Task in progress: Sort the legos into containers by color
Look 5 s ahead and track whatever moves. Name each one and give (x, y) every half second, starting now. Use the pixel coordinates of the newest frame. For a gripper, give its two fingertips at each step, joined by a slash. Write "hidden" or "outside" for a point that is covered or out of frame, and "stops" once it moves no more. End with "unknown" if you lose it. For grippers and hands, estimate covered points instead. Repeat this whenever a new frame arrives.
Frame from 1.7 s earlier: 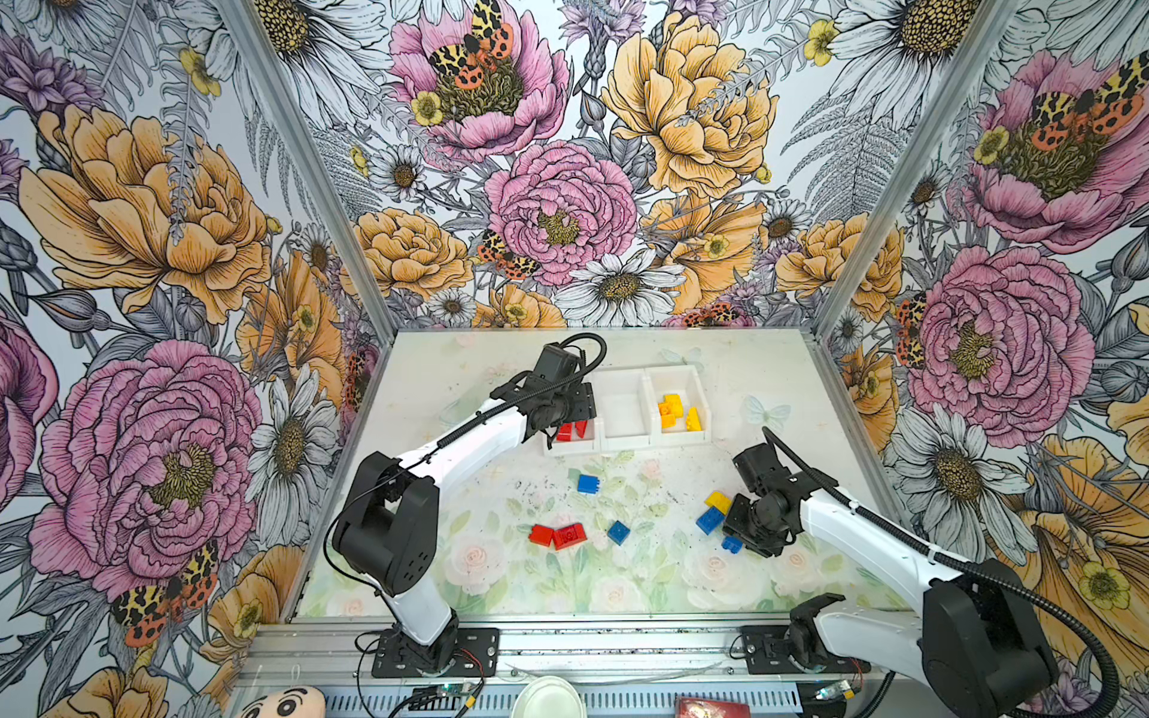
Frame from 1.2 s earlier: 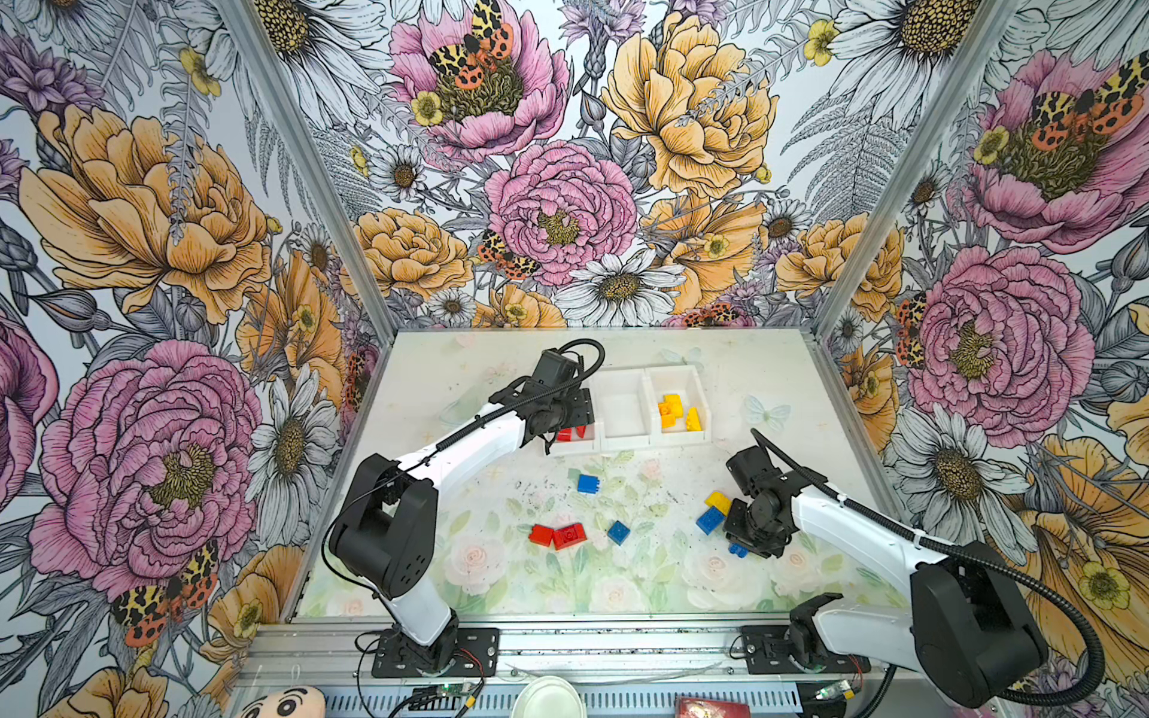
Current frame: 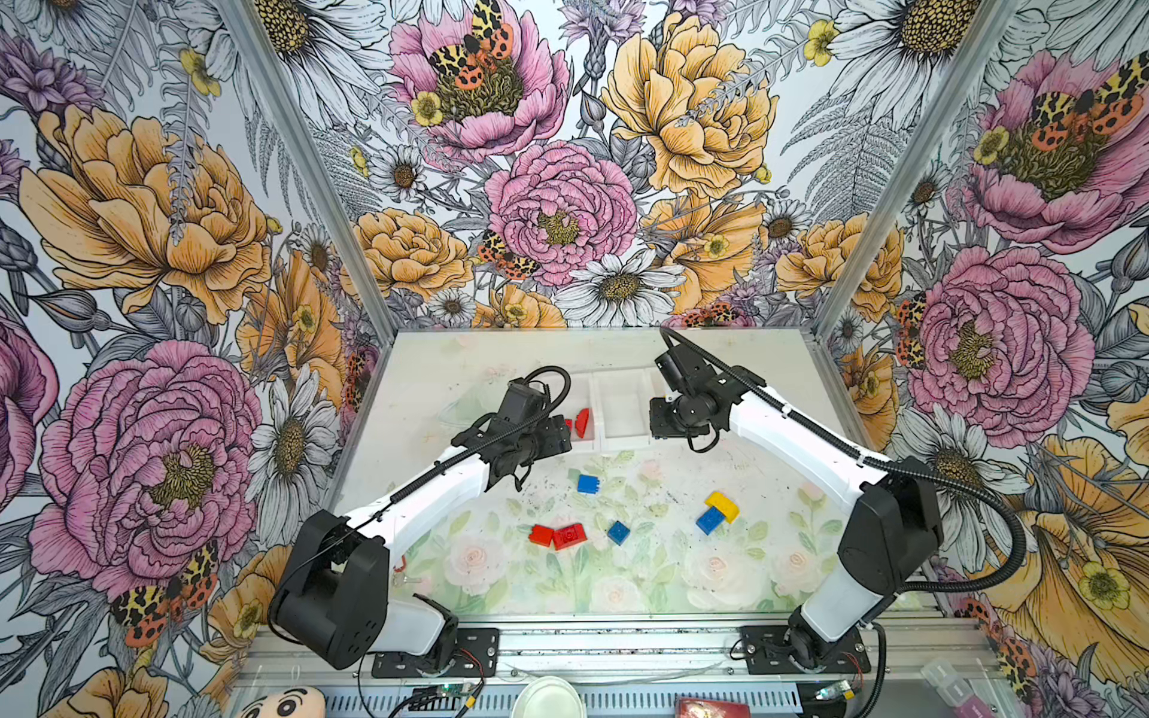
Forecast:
blue lego brick: (709, 521) (709, 521) (709, 521) (709, 521) (709, 521) (709, 521) (709, 521) (708, 521) (706, 522) (704, 522) (665, 466)
robot's left gripper: (534, 441)/(568, 432) (525, 462)/(562, 450) (525, 472)/(562, 457) stops
robot's right gripper: (654, 427)/(668, 427) (626, 411)/(639, 409) (622, 418)/(635, 416) (620, 419)/(638, 416) (629, 426)/(658, 424) (671, 475)/(709, 485) (692, 507)/(724, 526) (695, 508)/(723, 528) (700, 514)/(717, 525) (696, 515)/(710, 524) (656, 456)/(671, 461)

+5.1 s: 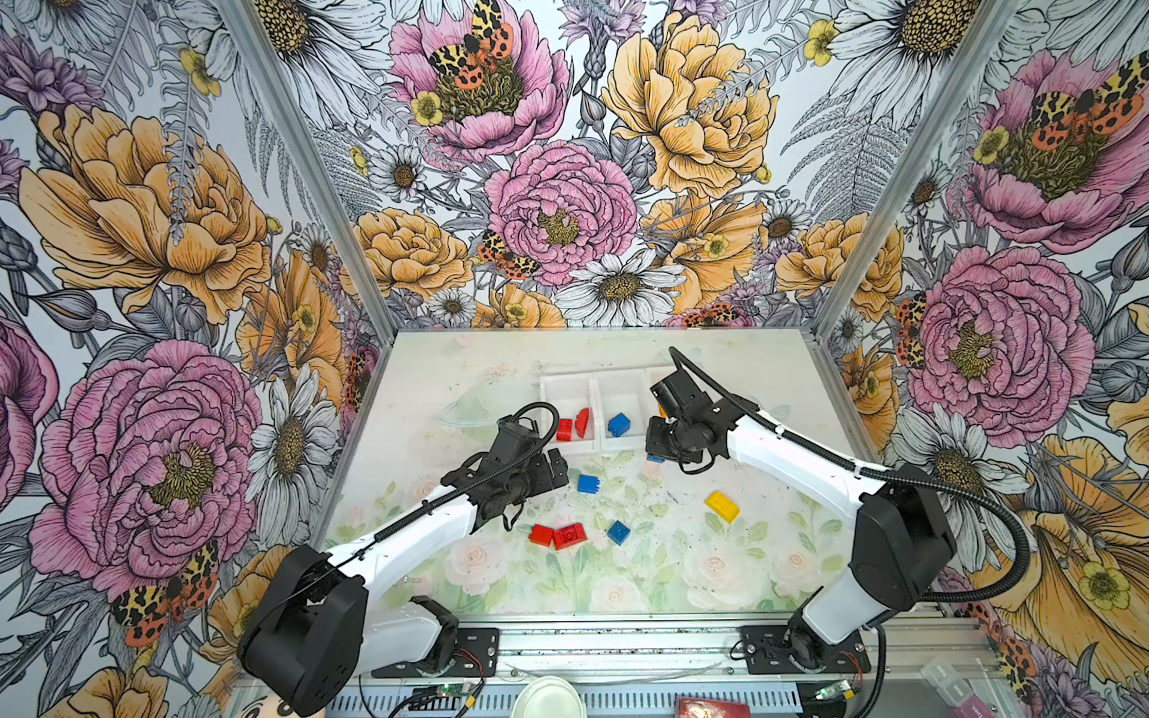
blue lego brick: (657, 452) hidden hidden (637, 418) stops
robot's right gripper: (649, 447)/(664, 450) (623, 412)/(637, 411) (630, 404)/(644, 402) (630, 407)/(645, 405) (627, 408)/(645, 405) (633, 420)/(657, 415) (676, 472)/(712, 466) (700, 495)/(739, 498) (692, 499)/(729, 505) (688, 512)/(719, 512) (702, 514)/(720, 513)

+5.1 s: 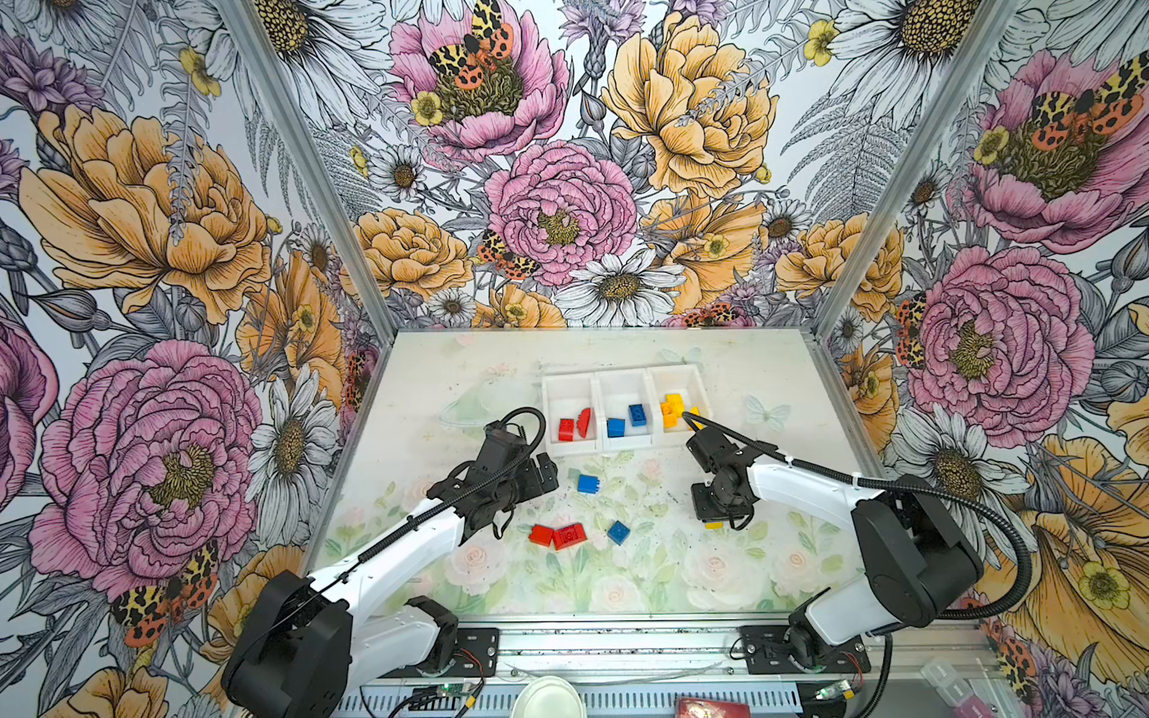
yellow lego brick: (713, 517) (711, 490) hidden (682, 407) (680, 413) (684, 416) hidden hidden hidden (684, 418) (684, 418)
robot's left gripper: (515, 484)/(555, 469) (514, 484)/(555, 468) (513, 482)/(553, 466) (513, 482)/(553, 466) (513, 481)/(553, 464) (513, 481)/(553, 464) (508, 489)/(549, 472) (515, 509)/(556, 486) (508, 525)/(546, 493) (523, 542)/(552, 507) (531, 551)/(554, 519)
robot's right gripper: (704, 515)/(719, 513) (698, 489)/(713, 487) (686, 421)/(701, 419) (679, 400)/(693, 398) (677, 407)/(691, 405) (675, 407)/(694, 405) (677, 405)/(697, 403) (677, 422)/(699, 420) (670, 447)/(699, 447) stops

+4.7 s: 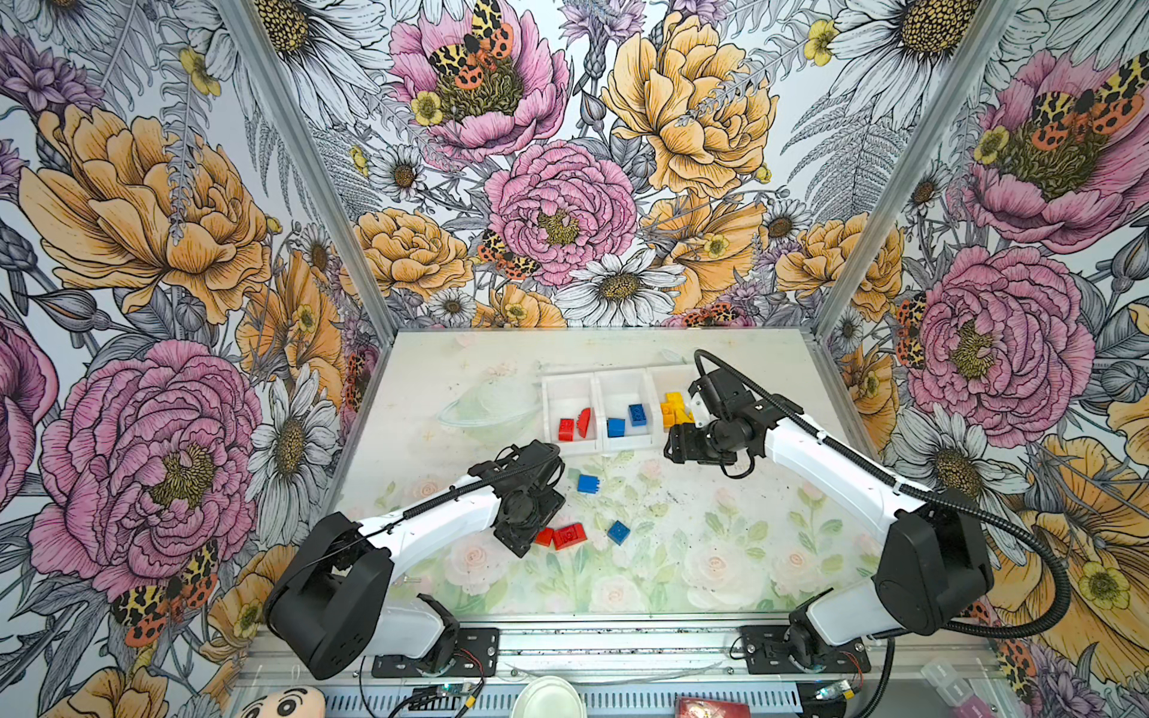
small red lego brick: (542, 535) (541, 535) (539, 535) hidden hidden hidden hidden (558, 402) hidden (558, 402) (558, 402)
robot's left gripper: (529, 544)/(555, 510) (532, 551)/(552, 523) (536, 547)/(547, 531) (531, 514)/(540, 501) (548, 417)/(562, 410) (558, 402)/(572, 399) (553, 402)/(574, 400) (554, 397)/(578, 394) (545, 409)/(575, 402) (522, 439)/(554, 427) (500, 467)/(530, 452)
robot's right gripper: (666, 453)/(698, 455) (666, 453)/(698, 455) (668, 455)/(700, 457) (672, 458)/(704, 461) (672, 458)/(705, 462) (673, 457)/(705, 461) (673, 458)/(706, 462) (670, 460)/(703, 464) (650, 482)/(682, 478) (619, 531)/(647, 512) (609, 537)/(632, 517)

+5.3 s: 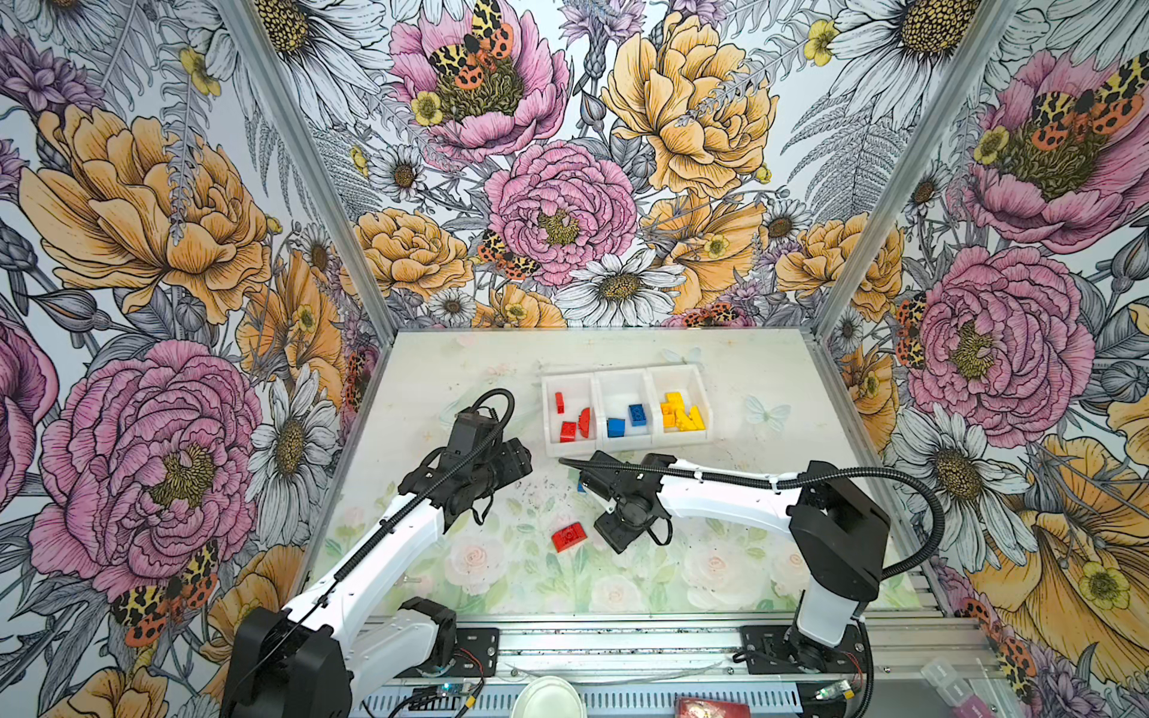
robot's left gripper: (499, 471)/(529, 455) (499, 471)/(529, 455) (499, 472)/(529, 455) (500, 472)/(529, 455) (516, 478)/(546, 464) (522, 479)/(553, 465) (522, 478)/(553, 465) (523, 478)/(554, 465) (523, 478)/(554, 465) (508, 476)/(539, 460) (500, 475)/(530, 458)
robot's right gripper: (610, 540)/(631, 520) (608, 539)/(626, 522) (614, 538)/(625, 527) (618, 515)/(630, 506) (630, 438)/(644, 433) (623, 403)/(636, 399) (615, 401)/(631, 396) (612, 402)/(632, 396) (613, 408)/(634, 400) (607, 448)/(634, 430) (586, 487)/(608, 460)

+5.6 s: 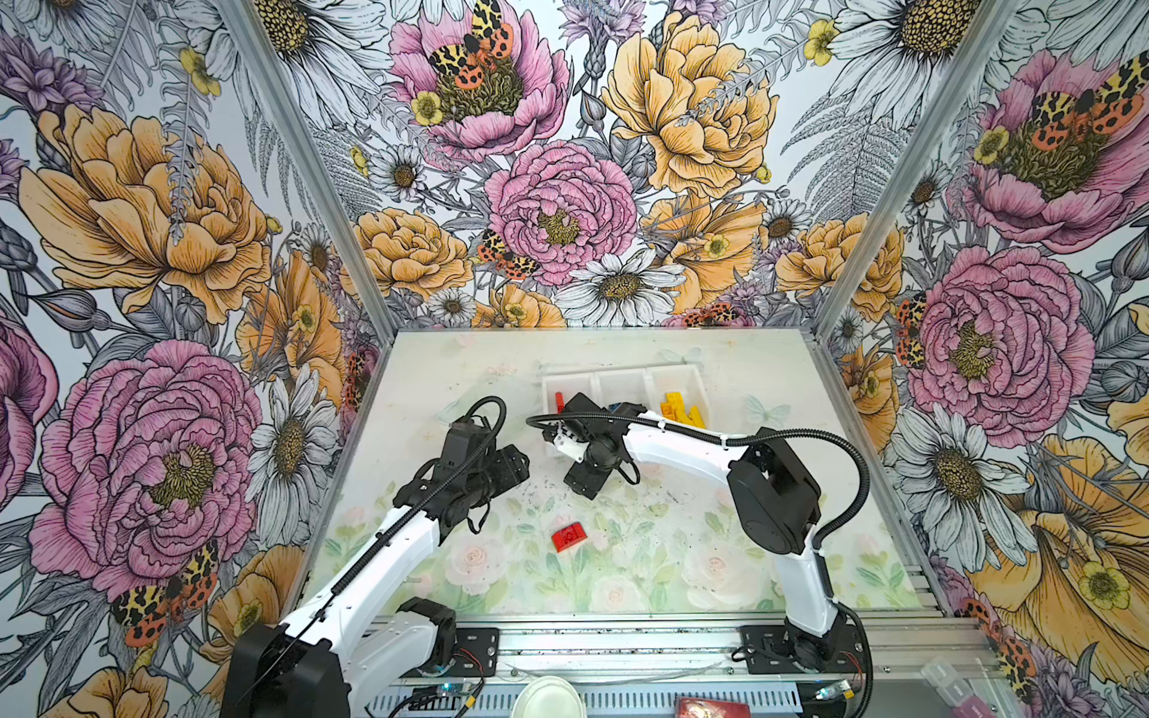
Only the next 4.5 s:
robot's left gripper: (498, 478)/(527, 461) (497, 478)/(526, 461) (497, 478)/(526, 461) (497, 478)/(526, 461) (497, 478)/(526, 461) (511, 483)/(542, 468) (517, 485)/(549, 471) (519, 485)/(550, 472) (520, 486)/(552, 473) (528, 489)/(561, 479)
robot's right gripper: (577, 490)/(596, 461) (579, 491)/(595, 465) (581, 494)/(595, 472) (584, 489)/(591, 477) (589, 482)/(598, 470) (615, 443)/(626, 434) (626, 413)/(639, 407) stops

